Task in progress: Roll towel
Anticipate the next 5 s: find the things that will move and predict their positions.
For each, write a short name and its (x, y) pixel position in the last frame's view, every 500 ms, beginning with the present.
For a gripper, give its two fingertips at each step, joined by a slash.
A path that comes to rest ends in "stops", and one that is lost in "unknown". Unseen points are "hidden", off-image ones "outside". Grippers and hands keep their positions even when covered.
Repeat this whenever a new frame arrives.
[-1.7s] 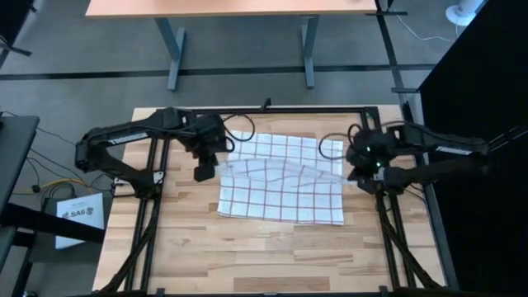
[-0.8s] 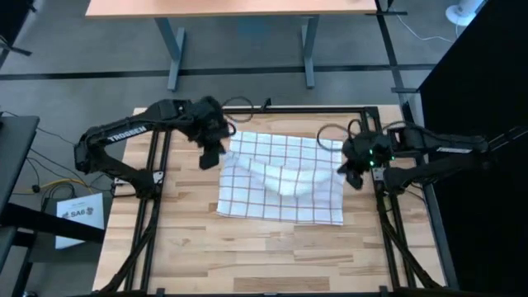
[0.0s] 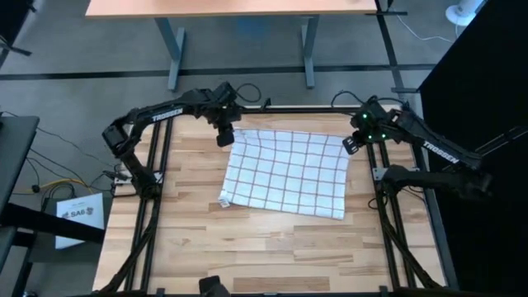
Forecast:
white checkered towel: (287, 172) (284, 168) (276, 166) (274, 166) (274, 166) (274, 166) (275, 165) (280, 162) (285, 159) stops
left gripper: (234, 134)/(235, 131) (233, 127)/(234, 125) (225, 121)/(226, 118) (226, 124)/(227, 121) (227, 126)/(227, 123) (226, 127)/(227, 125) (227, 126)/(228, 123) (229, 125)/(230, 122) (230, 125)/(231, 122) (232, 129)/(237, 116) (240, 130)/(247, 115)
right gripper: (343, 142)/(342, 139) (338, 141)/(336, 137) (339, 141)/(335, 130) (337, 139)/(332, 127) (327, 135)/(322, 124) (314, 130)/(310, 120) (317, 129)/(315, 125) (327, 124)/(325, 122) (336, 123)/(334, 120) (334, 121)/(328, 112) (316, 129)/(309, 117)

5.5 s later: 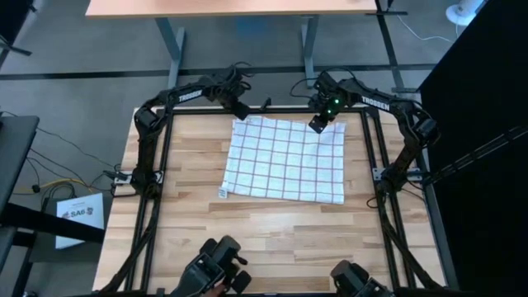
left gripper: (244, 121)/(250, 110) (246, 124)/(252, 113) (247, 122)/(252, 114) (248, 119)/(250, 116) (248, 119)/(250, 116) (248, 119)/(250, 116) (250, 118)/(252, 116) (243, 122)/(245, 120) (238, 125)/(241, 121) (232, 134)/(238, 124) (220, 166)/(225, 154)
right gripper: (314, 130)/(307, 119) (314, 130)/(307, 119) (314, 130)/(307, 119) (314, 130)/(307, 119) (314, 131)/(307, 119) (314, 131)/(308, 120) (315, 131)/(309, 120) (316, 131)/(309, 120) (316, 131)/(310, 120) (317, 135)/(310, 123) (316, 148)/(311, 135)

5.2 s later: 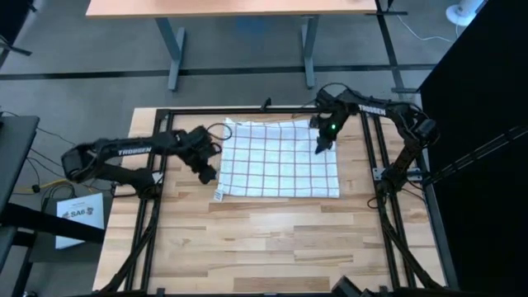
left gripper: (215, 179)/(220, 167) (217, 185)/(222, 173) (222, 190)/(226, 177) (222, 190)/(225, 178) (224, 187)/(226, 179) (225, 187)/(226, 184) (225, 186)/(227, 183) (224, 190)/(226, 187) (223, 197)/(225, 194) (223, 202)/(224, 199) (220, 203)/(221, 200)

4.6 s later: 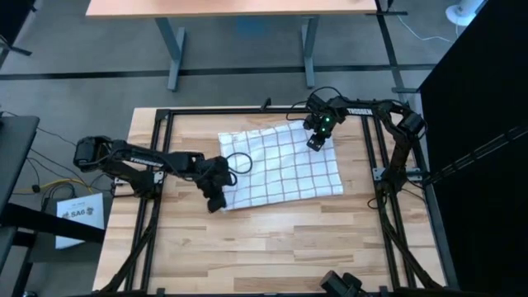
left gripper: (223, 203)/(224, 200) (220, 202)/(221, 200) (219, 198)/(220, 195) (222, 193)/(224, 186) (225, 184)/(228, 173) (228, 166)/(231, 157) (230, 157)/(232, 153) (228, 153)/(229, 150) (223, 147)/(225, 145) (224, 163)/(225, 160) (226, 183)/(228, 181)
right gripper: (309, 145)/(308, 143) (310, 146)/(308, 143) (311, 146)/(309, 144) (311, 147)/(309, 144) (313, 153)/(312, 148) (319, 169)/(317, 157) (320, 182)/(319, 168) (323, 188)/(322, 179) (325, 189)/(325, 185) stops

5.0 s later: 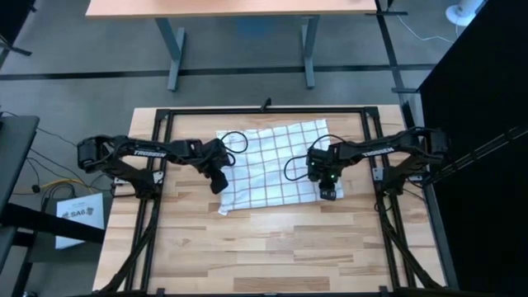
left gripper: (226, 183)/(228, 181) (219, 186)/(222, 180) (226, 186)/(228, 180) (226, 186)/(228, 182) (224, 179)/(226, 174) (223, 183)/(225, 174) (225, 200)/(226, 185) (228, 206)/(228, 195) (224, 203)/(223, 194) (222, 199)/(221, 188) (222, 197)/(222, 181)
right gripper: (323, 189)/(323, 186) (323, 189)/(323, 186) (323, 189)/(323, 186) (323, 189)/(323, 186) (323, 188)/(323, 186) (323, 188)/(323, 185) (326, 188)/(325, 182) (331, 190)/(329, 183) (329, 190)/(327, 183) (328, 186)/(325, 175) (326, 183)/(322, 167)

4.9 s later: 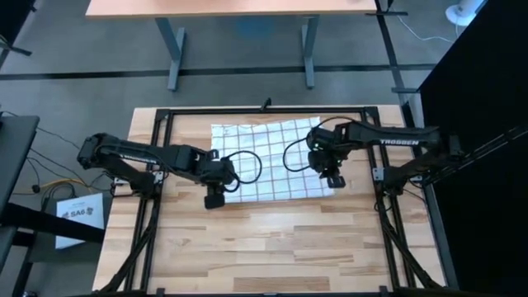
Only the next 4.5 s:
left gripper: (223, 196)/(222, 180) (220, 201)/(221, 183) (226, 199)/(226, 181) (227, 200)/(226, 181) (226, 198)/(225, 179) (227, 199)/(225, 180) (227, 201)/(225, 182) (228, 205)/(226, 186) (228, 209)/(226, 190) (228, 211)/(226, 192)
right gripper: (327, 181)/(323, 166) (323, 189)/(320, 172) (322, 198)/(320, 180) (326, 205)/(324, 186) (329, 209)/(326, 191) (327, 210)/(324, 192) (326, 207)/(323, 189) stops

